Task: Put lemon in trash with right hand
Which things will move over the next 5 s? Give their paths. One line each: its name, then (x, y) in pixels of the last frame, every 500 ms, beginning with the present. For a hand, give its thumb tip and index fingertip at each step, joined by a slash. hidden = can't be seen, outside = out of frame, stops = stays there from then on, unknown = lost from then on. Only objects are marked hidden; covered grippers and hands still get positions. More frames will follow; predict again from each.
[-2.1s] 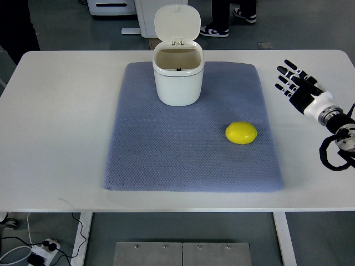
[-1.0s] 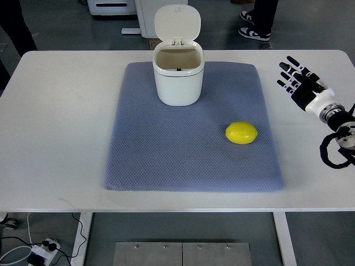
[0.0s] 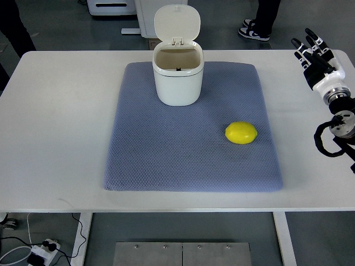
black and white robot hand: (293, 40)/(307, 29) (288, 40)/(300, 29) (282, 48)/(294, 32) (285, 65)/(294, 43) (286, 89)/(292, 62) (280, 116)/(284, 85) (262, 134)/(265, 102) (245, 144)/(246, 112) (236, 146)/(237, 116) (234, 145)/(234, 117) (236, 138)/(236, 114)

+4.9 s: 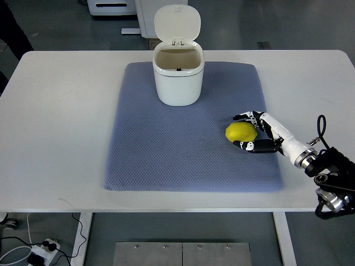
yellow lemon: (241, 133) (250, 118) (258, 102) (261, 80) (258, 52) (220, 42) (186, 39) (173, 42) (175, 61) hidden hidden
black and white robot hand: (234, 142)/(234, 118) (242, 125)/(242, 103) (251, 108)/(251, 88) (253, 84)/(254, 65) (250, 56)/(252, 36) (211, 45)/(212, 26) (177, 42)/(179, 24) (163, 43)/(165, 24) (165, 52)/(166, 28) (162, 56)/(164, 28) (179, 63)/(179, 30)

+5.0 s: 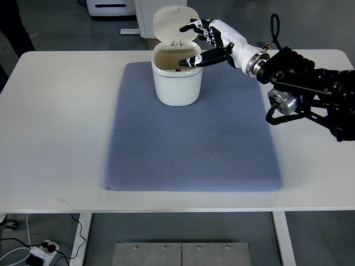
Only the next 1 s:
black and white robot hand: (180, 63)/(180, 30) (220, 66)/(227, 42) (260, 69)/(273, 53)

